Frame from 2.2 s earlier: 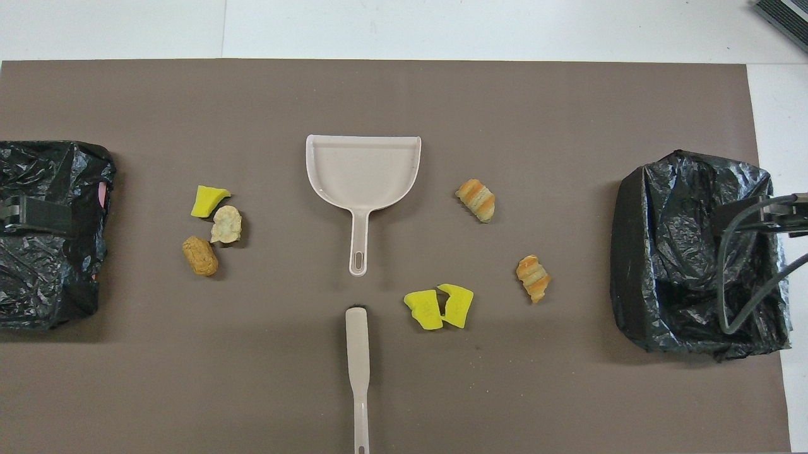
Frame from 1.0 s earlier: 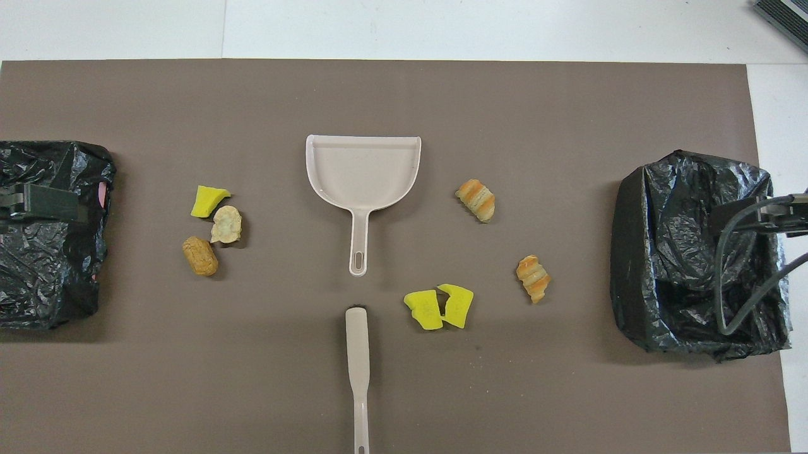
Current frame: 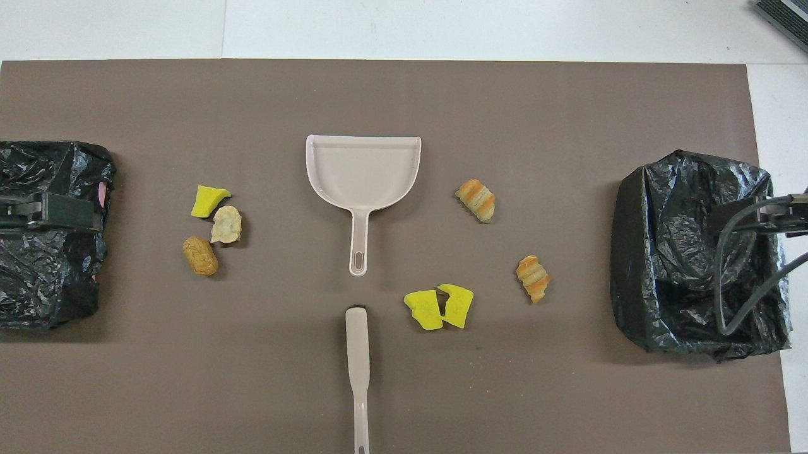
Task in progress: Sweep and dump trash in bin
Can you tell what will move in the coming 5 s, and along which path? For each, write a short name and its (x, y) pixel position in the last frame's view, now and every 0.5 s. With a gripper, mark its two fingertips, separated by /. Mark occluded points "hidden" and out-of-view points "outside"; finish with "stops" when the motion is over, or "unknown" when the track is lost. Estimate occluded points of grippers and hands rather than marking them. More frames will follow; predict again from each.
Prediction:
beige hand brush: (359, 376) (359, 376) (359, 376) (359, 376) (359, 376) (359, 376) (359, 376) (359, 376) (361, 378) (350, 376) (287, 355)
robot's left gripper: (97, 233)/(23, 241) (101, 242)/(28, 250) (142, 280)/(73, 283) (258, 332)/(195, 328) (338, 367)/(281, 367) (377, 417)/(327, 414) (390, 429)/(341, 425) (388, 426)/(341, 422) (364, 428)/(350, 426) (348, 422)/(334, 419) (283, 412)/(266, 410)
robot's right gripper: (785, 228)/(713, 226) (785, 228)/(712, 226) (785, 228)/(712, 226) (768, 234)/(696, 234) (668, 223)/(607, 230) (592, 209)/(537, 215) (584, 213)/(530, 217) (583, 212)/(529, 217) (583, 212)/(529, 217) (573, 210)/(520, 213) (514, 216)/(461, 213)

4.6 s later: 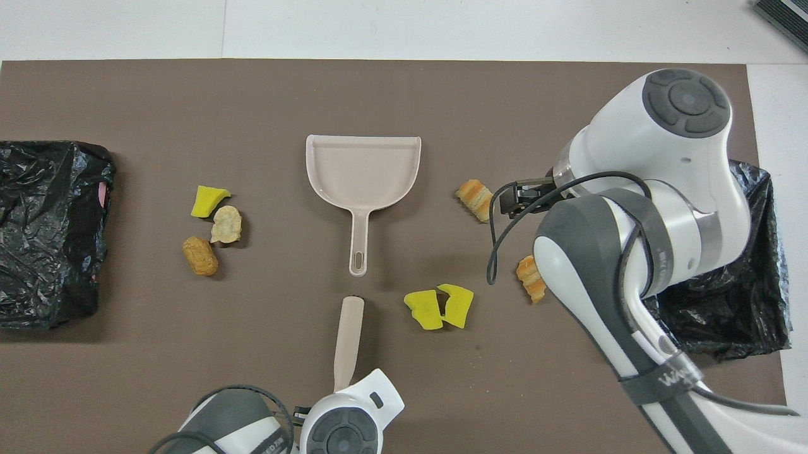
beige dustpan: (362, 184) (362, 184) (362, 184) (362, 184) (362, 184) (364, 183) (376, 179) (386, 185) (385, 220) (389, 235) (386, 240)
beige hand brush: (345, 373) (277, 352) (210, 331) (183, 307) (123, 250) (102, 244) (122, 251) (148, 261) (181, 268) (210, 269) (255, 273)
yellow sponge wedge: (208, 201) (208, 201) (208, 201) (208, 201) (208, 201) (208, 201) (208, 201) (208, 201) (211, 198) (220, 190) (260, 191)
striped croissant piece: (226, 224) (226, 224) (226, 224) (226, 224) (226, 224) (226, 224) (226, 224) (226, 224) (230, 223) (241, 219) (279, 222)
brown nugget: (199, 256) (199, 256) (199, 256) (199, 256) (199, 256) (199, 256) (199, 256) (199, 256) (209, 256) (236, 257) (281, 261)
robot's left gripper: (344, 417)/(329, 415) (270, 413)/(253, 411) (189, 364)/(171, 363) (117, 296)/(100, 296) (92, 295)/(76, 294) (97, 293)/(81, 291) (118, 280)/(103, 280) (163, 301)/(148, 304) (197, 307)/(183, 310) (232, 306)/(219, 309) (273, 309)/(260, 310)
robot's right gripper: (566, 210)/(512, 212) (502, 217)/(451, 214) (415, 244)/(367, 238) (383, 246)/(338, 244) (380, 238)/(343, 237) (371, 233)/(356, 233) (401, 216)/(385, 220) (438, 221)/(426, 233) (448, 239)/(442, 255) (448, 233)/(446, 249) (445, 227)/(446, 243)

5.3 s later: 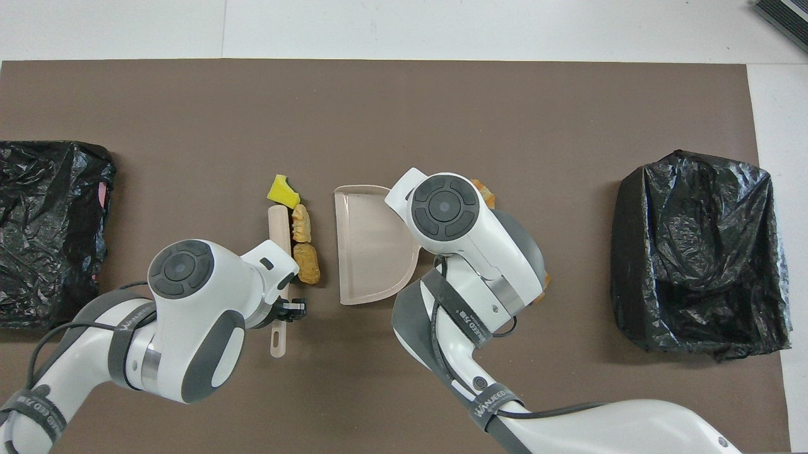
beige dustpan: (385, 243) (384, 243) (384, 245) (390, 255) (391, 257) (383, 249) (373, 243) (377, 238) (392, 235) (398, 254) (399, 258)
beige hand brush: (280, 276) (343, 290) (304, 258) (277, 232) (295, 235) (316, 264) (314, 272) (291, 276) (251, 287) (237, 280) (284, 295)
yellow sponge wedge: (283, 192) (317, 203) (321, 206) (321, 209) (329, 213) (349, 214) (352, 218) (329, 225) (285, 236) (284, 235) (311, 240)
striped croissant piece: (300, 223) (374, 236) (373, 236) (381, 247) (383, 250) (372, 242) (370, 238) (373, 234) (388, 232) (396, 251) (395, 257)
brown nugget: (306, 264) (375, 274) (375, 274) (382, 286) (384, 289) (369, 279) (351, 275) (353, 272) (367, 270) (377, 288) (377, 291)
robot's left gripper: (313, 323)/(299, 324) (354, 329)/(340, 329) (308, 299)/(294, 299) (263, 264)/(249, 263) (295, 276)/(282, 273) (313, 311)/(300, 308) (302, 314)/(289, 310) (265, 334)/(249, 334) (260, 327)/(244, 328) (247, 321)/(233, 324) (293, 331)/(280, 332)
robot's right gripper: (443, 225)/(445, 241) (442, 225)/(443, 241) (442, 226)/(444, 242) (451, 237)/(453, 253) (452, 237)/(454, 253) (440, 232)/(441, 248) (436, 230)/(436, 245) (446, 222)/(445, 238) (458, 220)/(458, 237) (463, 239)/(464, 255) (463, 240)/(465, 256)

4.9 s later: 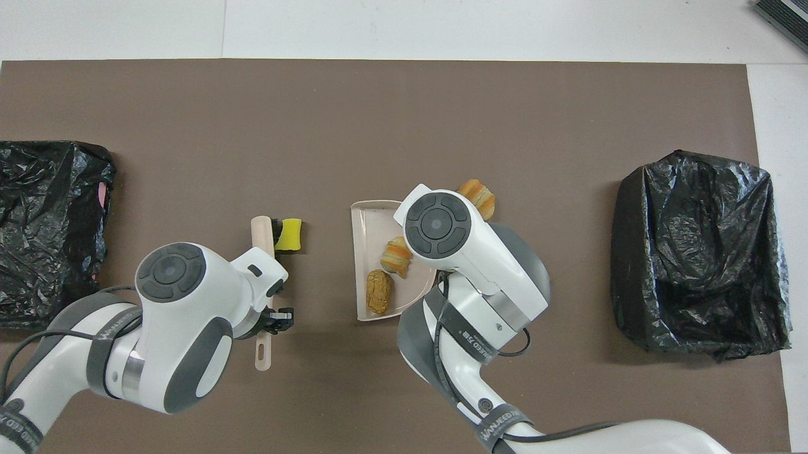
beige dustpan: (400, 259) (396, 257) (395, 256) (399, 248) (423, 229) (510, 199) (609, 191) (700, 210) (758, 236) (777, 254) (779, 253)
beige hand brush: (264, 288) (332, 313) (328, 319) (316, 329) (317, 345) (342, 363) (358, 372) (362, 372) stops
yellow sponge wedge: (288, 235) (366, 252) (370, 251) (376, 243) (399, 224) (484, 195) (578, 188) (667, 206) (723, 228) (716, 242) (692, 240)
striped croissant piece: (396, 257) (391, 256) (395, 252) (402, 243) (428, 222) (515, 197) (610, 192) (699, 209) (758, 233) (751, 249) (716, 249)
brown nugget: (379, 291) (372, 290) (370, 288) (372, 281) (395, 261) (475, 235) (568, 230) (659, 246) (717, 269) (725, 286) (692, 302)
robot's left gripper: (273, 326)/(259, 328) (337, 353)/(323, 352) (339, 358)/(325, 357) (327, 368)/(311, 369) (333, 389)/(317, 391) (354, 415)/(339, 415) (364, 412)/(350, 413) (372, 419)/(358, 420) (378, 415)/(355, 417) (380, 398)/(333, 406) (367, 359)/(319, 373)
robot's right gripper: (463, 240)/(465, 256) (459, 242)/(460, 257) (456, 241)/(456, 257) (457, 238)/(457, 253) (488, 215)/(488, 232) (584, 189)/(583, 208) (695, 187)/(694, 206) (805, 202)/(806, 222) outside outside outside

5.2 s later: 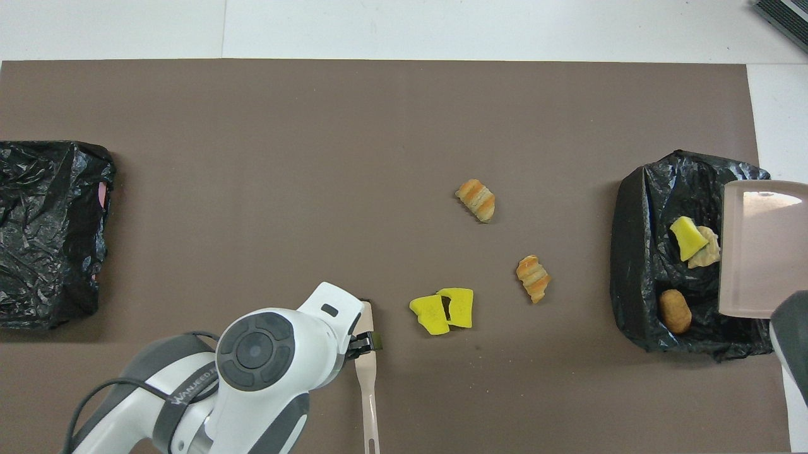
beige dustpan: (781, 250) (790, 237) (750, 230) (689, 218) (609, 196) (534, 179) (450, 170) (393, 171) (374, 172) stops
robot's left gripper: (366, 348)/(316, 362) (280, 294)/(224, 309) (185, 277)/(128, 286) (120, 268)/(53, 274) (103, 242)/(33, 246) (114, 208)/(44, 217) (117, 205)/(47, 213) (102, 206)/(30, 214) stops
robot's right gripper: outside outside outside (789, 247)/(779, 265) (672, 258)/(656, 268) (568, 240)/(551, 245) (472, 232)/(455, 234) (391, 227)/(375, 226) (379, 214)/(345, 211) (389, 222)/(338, 218) (391, 288)/(337, 289)

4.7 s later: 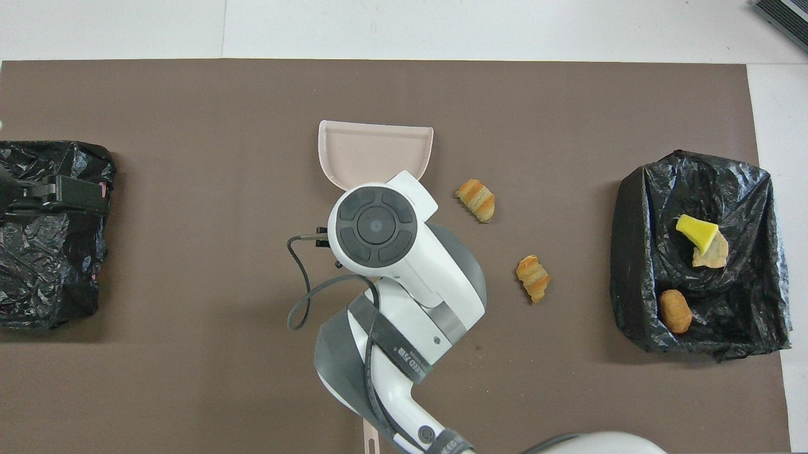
beige hand brush: (366, 372) (366, 372) (366, 372) (367, 372) (371, 372) (387, 368) (444, 350) (501, 330) (546, 306) (569, 302) (563, 302)
robot's left gripper: (100, 206)/(28, 215) (99, 210)/(27, 215) (78, 237)/(3, 241) (76, 237)/(1, 242) (78, 238)/(3, 243) (79, 221)/(5, 226) (159, 218)/(91, 215) (307, 216)/(251, 212) (368, 227)/(321, 224) (389, 234)/(343, 230) (378, 230)/(349, 227)
robot's right gripper: (392, 242)/(339, 240) (391, 325)/(336, 327) (393, 397)/(340, 400) (385, 420)/(335, 424) (375, 419)/(354, 420) (390, 417)/(376, 417) (441, 402)/(426, 400) (503, 371)/(488, 367) (545, 353)/(531, 350) (576, 346)/(562, 345) (591, 346)/(578, 348)

